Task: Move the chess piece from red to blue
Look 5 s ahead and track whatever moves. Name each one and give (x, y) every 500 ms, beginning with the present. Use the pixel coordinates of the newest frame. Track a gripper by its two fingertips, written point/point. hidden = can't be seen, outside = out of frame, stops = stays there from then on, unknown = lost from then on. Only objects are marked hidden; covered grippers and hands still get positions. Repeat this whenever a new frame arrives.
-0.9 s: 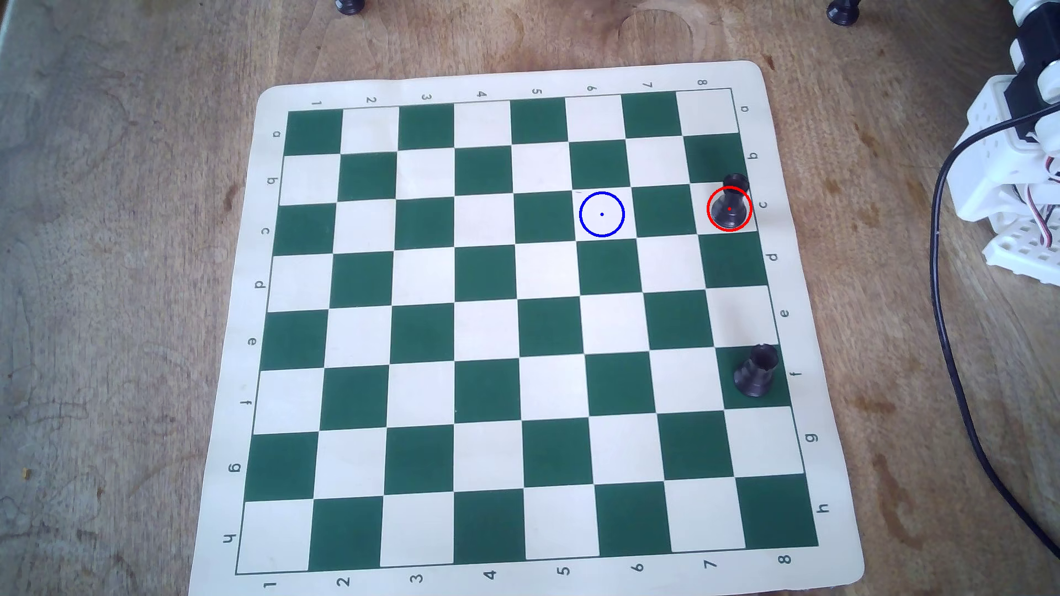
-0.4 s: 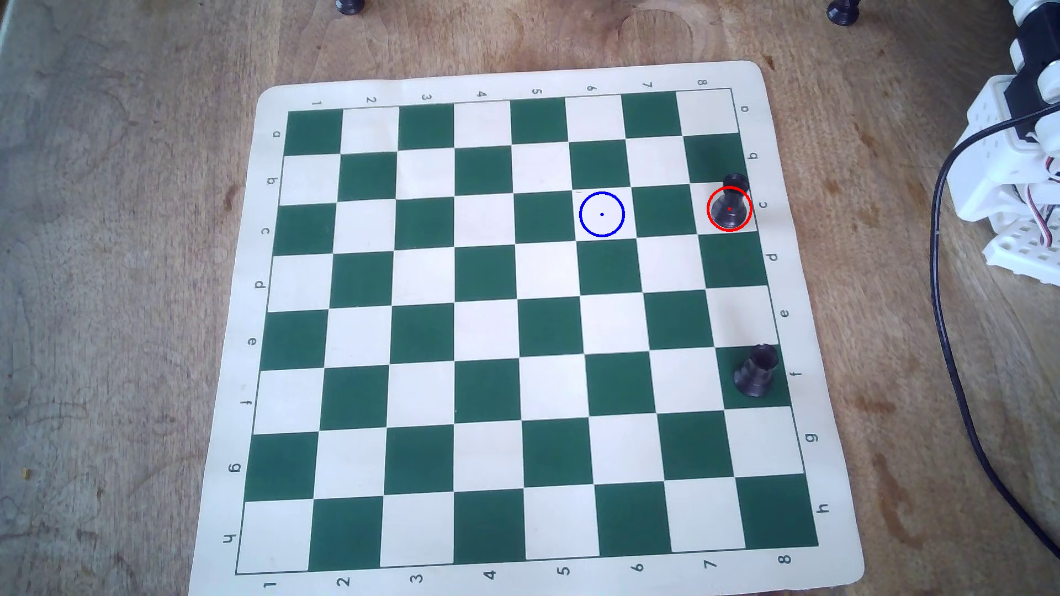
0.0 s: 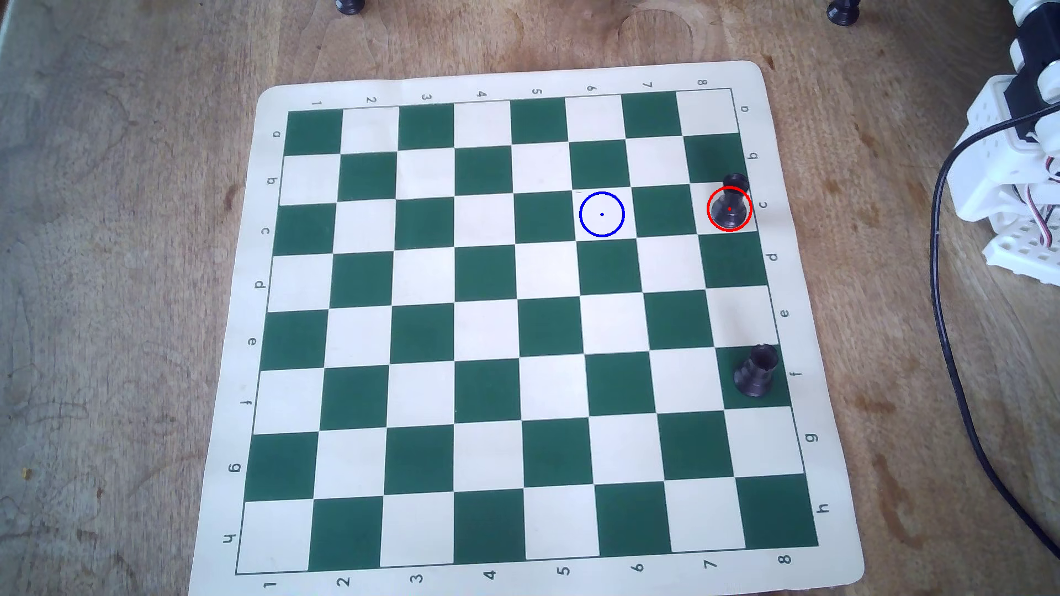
gripper: outside outside outside outside outside outside outside (759, 67)/(772, 18) (838, 116)/(844, 60) (758, 195)/(772, 148) (738, 202)/(752, 159)

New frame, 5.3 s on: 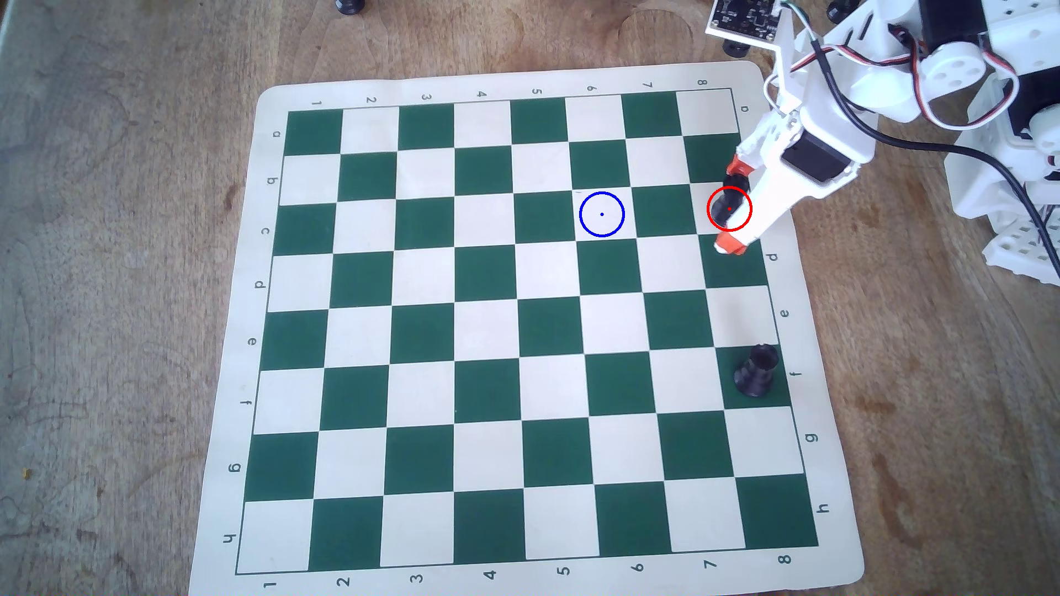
black chess rook: (732, 202) (732, 202) (736, 196) (711, 183) (643, 160) (613, 173) (609, 201) (613, 199) hidden (623, 205) (623, 205)
gripper: (713, 199)/(728, 157) (703, 197)/(715, 166) (707, 201)/(710, 193) (721, 191)/(724, 184) (633, 104)/(636, 97) (577, 200)/(580, 193) (578, 210)/(581, 203) (585, 215)/(589, 208) (584, 219)/(595, 194) (574, 188)/(592, 153) (605, 121)/(605, 121)

